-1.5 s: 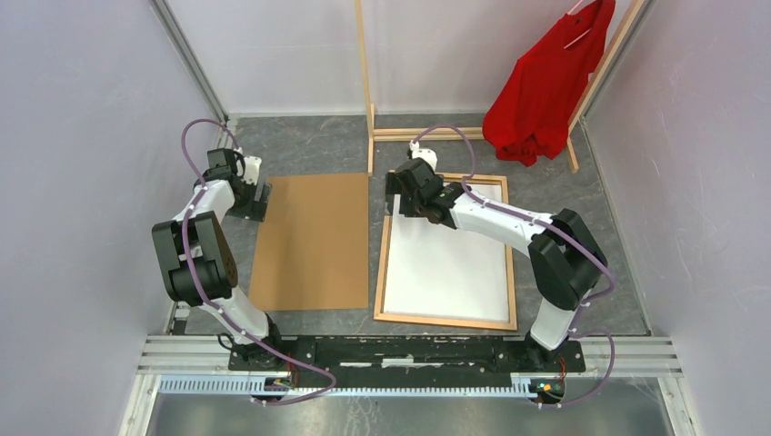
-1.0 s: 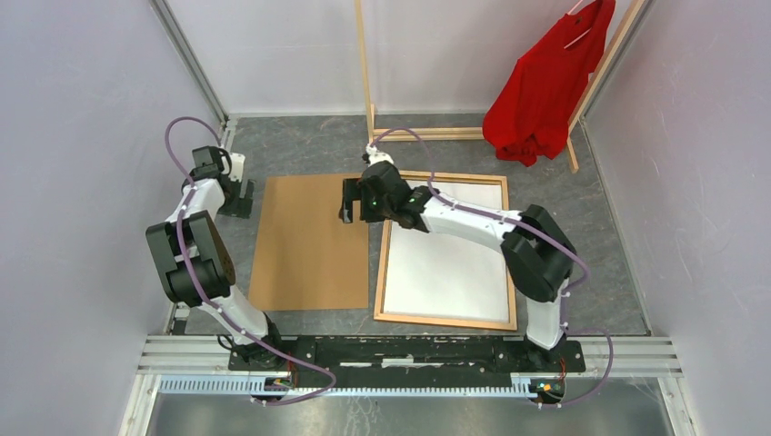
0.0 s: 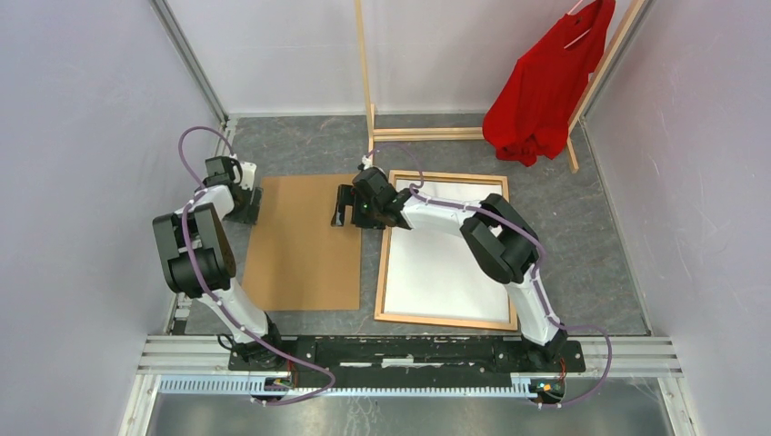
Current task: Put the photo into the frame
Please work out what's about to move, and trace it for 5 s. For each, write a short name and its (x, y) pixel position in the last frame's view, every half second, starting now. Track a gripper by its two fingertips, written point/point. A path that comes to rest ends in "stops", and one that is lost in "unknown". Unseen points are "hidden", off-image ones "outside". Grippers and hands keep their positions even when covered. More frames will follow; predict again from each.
brown backing board: (306, 241) (297, 235) (288, 228) (280, 222) (295, 239) (307, 243) (320, 235) (315, 201) (316, 179) (310, 183) (302, 178)
robot's left gripper: (228, 218)/(253, 222) (233, 219)/(248, 221) (231, 220)/(243, 223) (247, 220)/(257, 222) (255, 225)/(264, 228) (258, 225)/(268, 229) (256, 203)/(282, 219) (262, 203)/(282, 239) (268, 219)/(277, 256) (268, 199)/(279, 226) (270, 203)/(270, 203)
robot's right gripper: (333, 223)/(361, 225) (330, 218)/(355, 226) (322, 202)/(344, 213) (293, 187)/(305, 198) (302, 209)/(319, 221) (318, 219)/(332, 226) (346, 211)/(346, 211) (351, 173)/(351, 173) (359, 160)/(359, 160) (352, 168)/(352, 168) (340, 171)/(348, 187)

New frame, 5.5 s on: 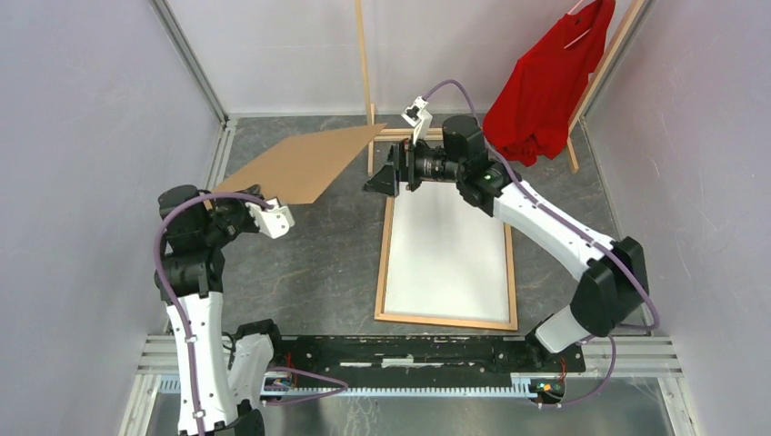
brown backing board: (299, 165) (319, 197) (314, 205) (309, 196) (324, 166) (367, 173) (412, 200) (436, 222) (449, 234) stops
robot's left gripper: (259, 187)/(259, 187) (271, 208)/(271, 208) (272, 212)/(272, 212) (267, 200)/(268, 205) (208, 86)/(254, 114) (193, 102)/(238, 109) (281, 169)/(310, 184) (329, 189)/(349, 210) (336, 192)/(355, 214) (341, 195)/(359, 218) (343, 196)/(361, 220)
robot's right gripper: (364, 186)/(381, 176) (390, 217)/(398, 182) (364, 232)/(363, 197) (343, 197)/(343, 197) (344, 157)/(344, 157) (397, 151)/(397, 151) (479, 174)/(479, 174) (489, 206)/(489, 206) stops

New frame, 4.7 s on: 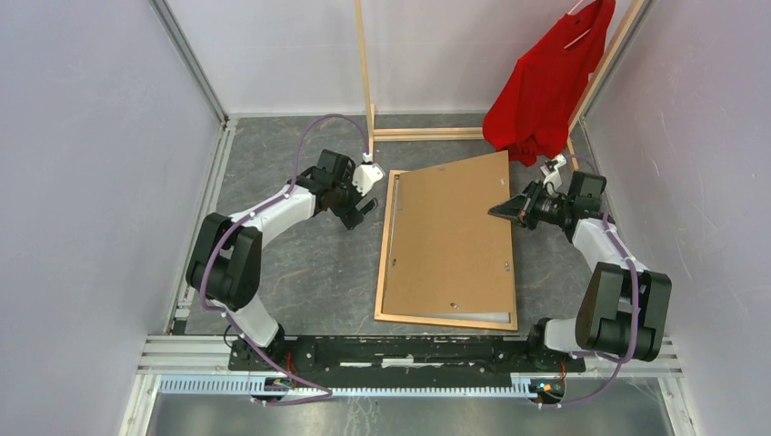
brown backing board: (449, 236) (448, 235) (447, 236) (446, 238) (439, 241) (421, 249) (411, 254) stops
wooden picture frame: (447, 248) (447, 248) (447, 248) (447, 249) (440, 250) (421, 253) (411, 255) stops
robot's left gripper: (343, 196)/(361, 219) (343, 197)/(361, 221) (343, 197)/(361, 221) (343, 198)/(361, 221) (343, 198)/(361, 222) (331, 200)/(350, 224) (306, 199)/(327, 220) (306, 201)/(327, 222) (315, 201)/(335, 222) (319, 208)/(338, 227) (322, 211)/(340, 229)
robot's right gripper: (490, 211)/(490, 211) (489, 209)/(489, 209) (487, 210)/(487, 210) (486, 214)/(486, 214) (484, 216)/(484, 216) (454, 225)/(456, 227) (442, 219)/(468, 226) (447, 208)/(476, 210) (444, 187)/(471, 188) (441, 188)/(465, 189) (443, 192)/(467, 194)

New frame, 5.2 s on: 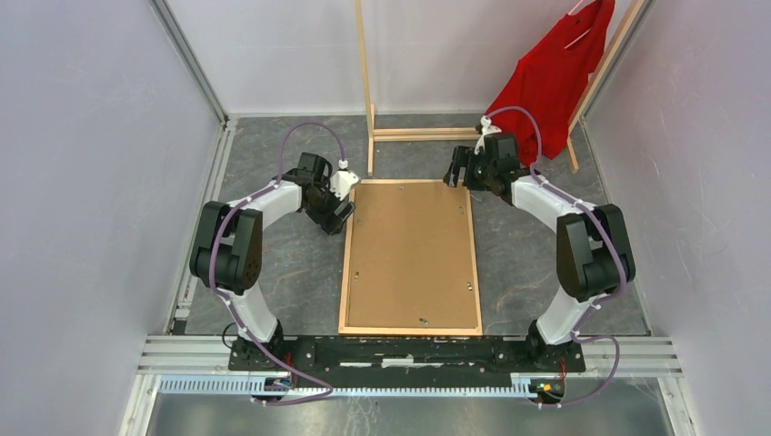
robot's right gripper: (446, 180)/(471, 182) (442, 182)/(465, 184) (441, 186)/(462, 188) (452, 203)/(474, 205) (451, 230)/(472, 232) (452, 230)/(473, 232) (448, 236)/(467, 238) (449, 237)/(468, 239) (450, 246)/(468, 248) (447, 247)/(466, 249) (450, 253)/(469, 254)

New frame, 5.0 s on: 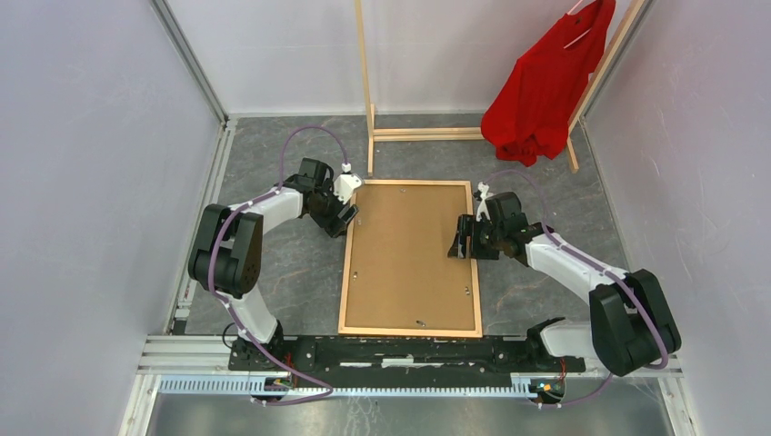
robot's left gripper: (330, 216)/(346, 233) (324, 224)/(341, 239) (335, 244)/(344, 252) (341, 254)/(344, 256) (341, 254)/(346, 257) (343, 257)/(346, 258) (344, 257)/(346, 258) (344, 247)/(348, 249) (349, 228)/(352, 229) stops
robot's right gripper: (450, 253)/(469, 254) (430, 220)/(456, 218) (384, 256)/(397, 249) (355, 277)/(366, 269) (349, 280)/(359, 273) (347, 280)/(356, 274) (345, 280)/(353, 274) (360, 249)/(371, 244) (357, 219)/(370, 214) (355, 221)/(365, 218) (353, 222)/(362, 220)

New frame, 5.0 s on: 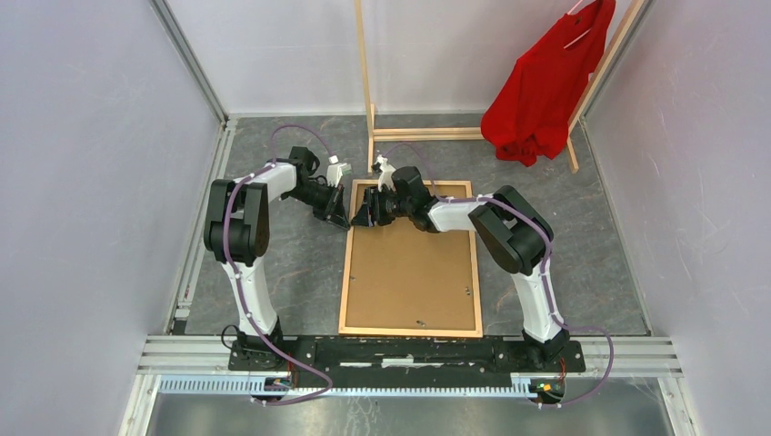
robot's right gripper: (353, 223)/(362, 220) (352, 223)/(360, 221) (349, 222)/(356, 221) (358, 216)/(369, 215) (391, 195)/(404, 196) (388, 199)/(401, 199) (392, 190)/(406, 190) stops

